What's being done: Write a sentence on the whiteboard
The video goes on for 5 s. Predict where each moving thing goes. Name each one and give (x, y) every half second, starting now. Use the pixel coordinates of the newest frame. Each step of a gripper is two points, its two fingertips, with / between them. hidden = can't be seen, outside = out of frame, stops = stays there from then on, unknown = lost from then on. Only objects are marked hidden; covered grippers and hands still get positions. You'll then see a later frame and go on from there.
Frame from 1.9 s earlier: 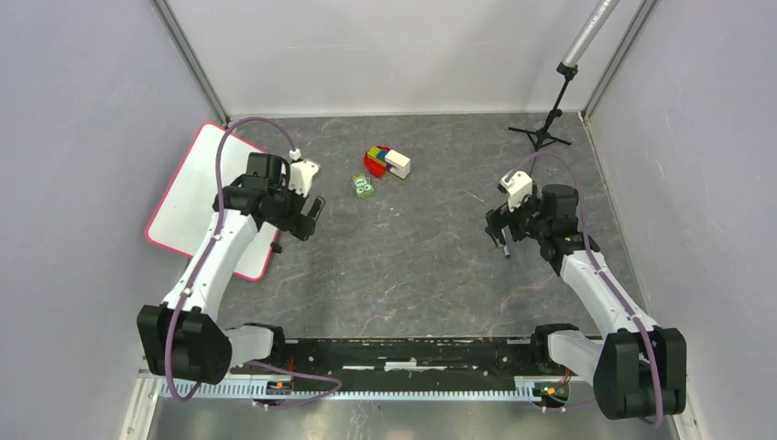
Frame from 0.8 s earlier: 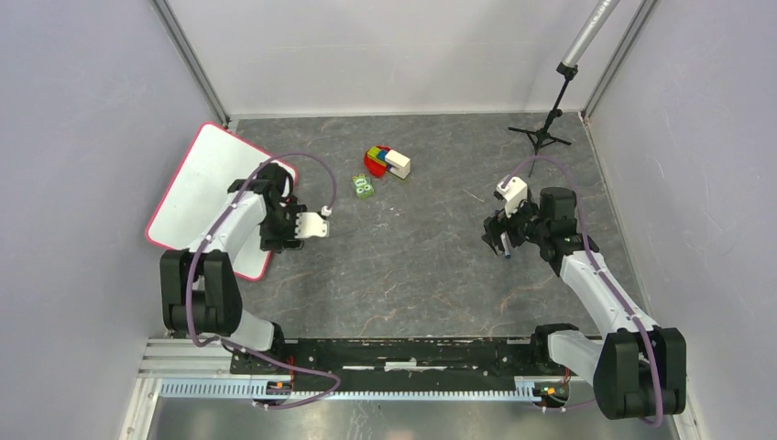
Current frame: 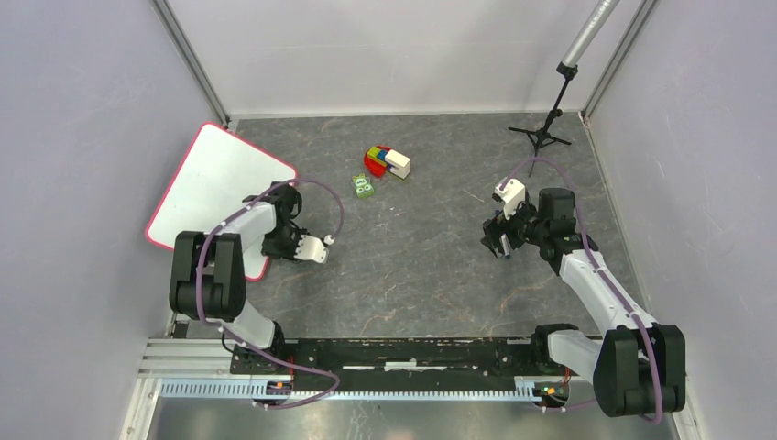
red-framed whiteboard: (226, 202) (229, 203) (273, 204) (325, 221) (369, 232) (401, 239) stops
white marker pen: (503, 235) (503, 235) (503, 235) (503, 235) (503, 235) (503, 235) (503, 235) (503, 235) (503, 235) (509, 223) (481, 209)
blue marker cap: (499, 216) (499, 216) (499, 216) (499, 216) (499, 216) (499, 216) (499, 216) (499, 216) (499, 216) (499, 205) (463, 193)
robot's left gripper: (278, 247)/(274, 257) (278, 253)/(277, 255) (309, 263)/(308, 264) (353, 285)/(352, 287) (397, 295)/(396, 297) (416, 307)/(409, 312) (435, 300)/(414, 323) (425, 239)/(424, 275) (383, 166)/(408, 197) (358, 150)/(389, 172) (382, 168)/(397, 202)
robot's right gripper: (482, 239)/(505, 217) (482, 240)/(505, 218) (482, 242)/(505, 220) (495, 235)/(520, 216) (511, 229)/(539, 213) (521, 229)/(549, 214) (522, 236)/(550, 222) (507, 241)/(529, 229) (503, 246)/(515, 240) (513, 241)/(513, 241) (496, 186)/(496, 186)

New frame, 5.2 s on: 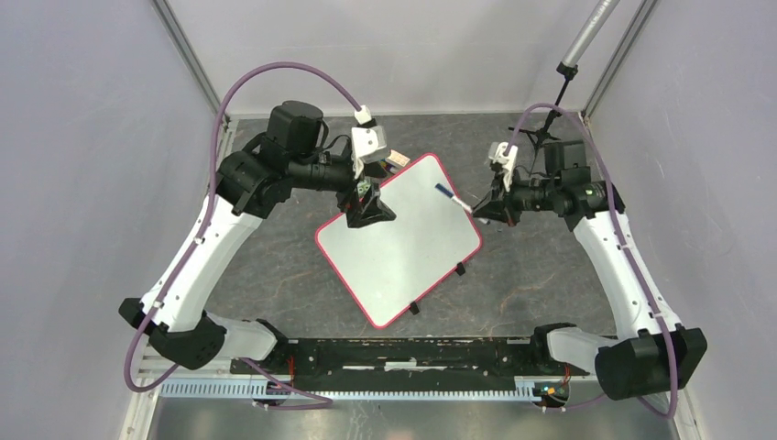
white marker pen: (463, 204) (438, 254) (438, 261) (434, 248) (429, 215) (426, 190) (427, 192) (429, 199) (431, 203) (432, 207) (444, 204)
blue marker cap: (443, 190) (415, 244) hidden (406, 230) (401, 215) (396, 194) (397, 196) (399, 201) (402, 205) (402, 208) hidden
robot's left gripper: (389, 176)/(396, 214) (414, 231)/(404, 266) (414, 249)/(409, 264) (413, 247)/(413, 247) (393, 213)/(393, 213) (397, 198)/(397, 198) (397, 202)/(397, 202) (401, 206)/(401, 206) (403, 209)/(403, 209) (402, 213)/(402, 213) (366, 184)/(366, 184)
robot's right gripper: (473, 210)/(473, 210) (445, 255)/(445, 255) (444, 262)/(444, 262) (446, 274)/(441, 247) (437, 228)/(439, 189) (432, 217)/(427, 196) (429, 203)/(429, 185) (426, 203)/(426, 192) (422, 208)/(422, 202) (421, 209)/(421, 207) (460, 178)/(460, 176)

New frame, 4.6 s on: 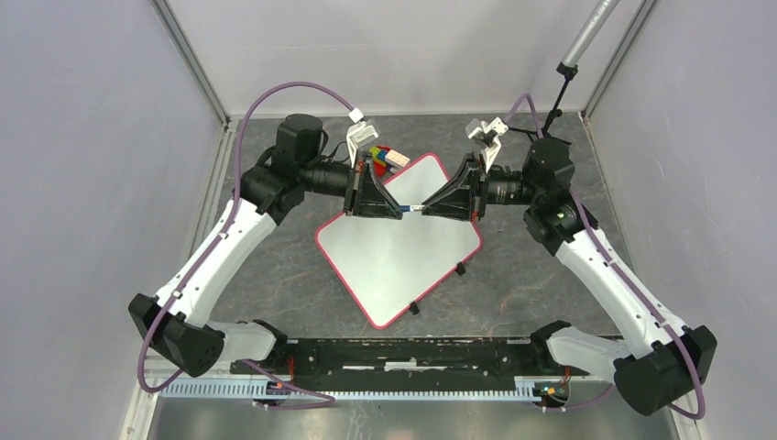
red-framed whiteboard: (401, 239) (401, 239) (401, 239) (401, 239) (401, 239) (401, 239) (401, 239) (401, 239) (404, 239) (412, 243) (416, 246)
white marker pen: (432, 208) (449, 203) (466, 198) (466, 206) (461, 214) (460, 216) (464, 210) (466, 209) (466, 215) (467, 223) (461, 231)
blue marker cap: (402, 209) hidden hidden hidden (299, 237) stops
robot's left gripper: (401, 211)/(401, 211) (341, 169)/(341, 169) (290, 204)/(290, 204) (293, 226)/(295, 226) (293, 229)/(302, 228) (286, 189)/(302, 190) (346, 171)/(356, 176) (372, 191)/(381, 194) (389, 199)/(389, 199) (405, 201)/(405, 201) (393, 196)/(407, 204)
robot's right gripper: (424, 206)/(424, 204) (469, 174)/(469, 172) (469, 190)/(470, 188) (466, 204)/(467, 202) (458, 215)/(459, 213) (458, 216)/(459, 213) (465, 206)/(465, 204) (465, 208)/(466, 206) (466, 214)/(466, 212) (466, 221)/(467, 219) (463, 230)/(463, 228)

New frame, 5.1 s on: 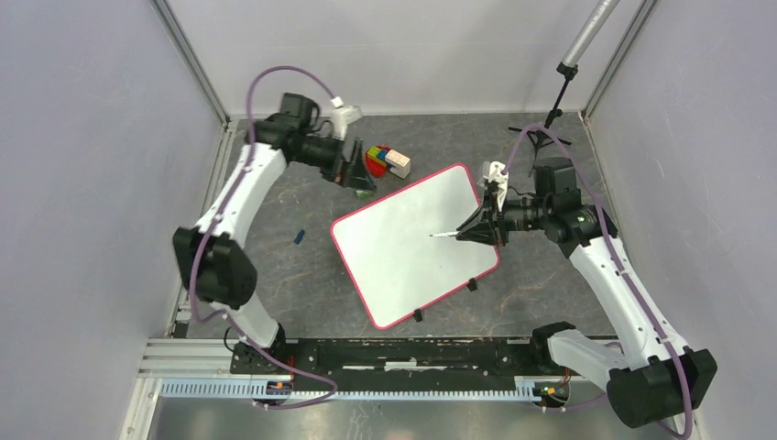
white marker pen: (458, 233) (435, 235) (417, 244) (405, 257) (400, 260) (400, 260) (399, 257) (388, 246) (379, 238) (376, 236) (368, 230)
robot's left gripper: (360, 182)/(376, 189) (322, 206)/(342, 213) (322, 215)/(342, 220) (330, 217)/(347, 222) (339, 222)/(351, 226) (349, 227)/(357, 230) (351, 227)/(358, 230) (354, 228)/(356, 228) (352, 227)/(352, 228) (341, 223)/(344, 224) (343, 224)/(344, 224)
robot's right gripper: (457, 233)/(457, 231) (428, 235)/(429, 232) (412, 245)/(412, 243) (404, 256)/(404, 254) (397, 261)/(397, 259) (397, 261)/(397, 258) (400, 261)/(400, 258) (381, 245)/(381, 242) (374, 238)/(374, 235) (371, 236)/(371, 233) (363, 231)/(363, 228)

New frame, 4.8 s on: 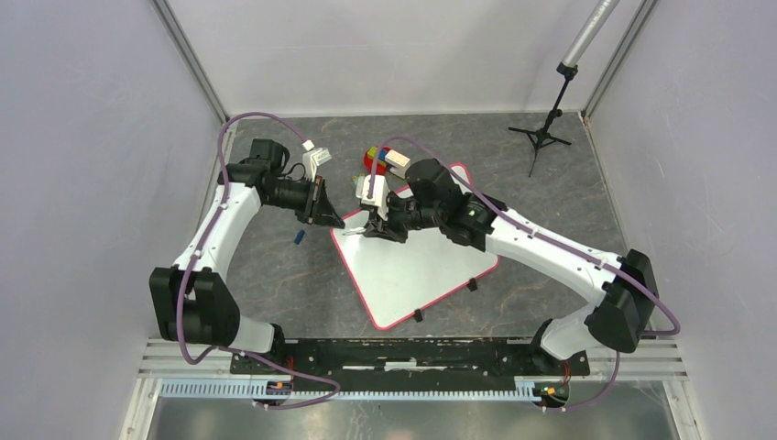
robot's right gripper: (365, 231)/(365, 228) (360, 234)/(361, 232) (360, 231)/(361, 228) (368, 239)/(368, 236) (368, 237)/(369, 234) (365, 230)/(366, 227) (375, 239)/(375, 236) (374, 231)/(375, 228) (370, 223)/(371, 220) (381, 229)/(381, 226) (381, 231)/(382, 228)

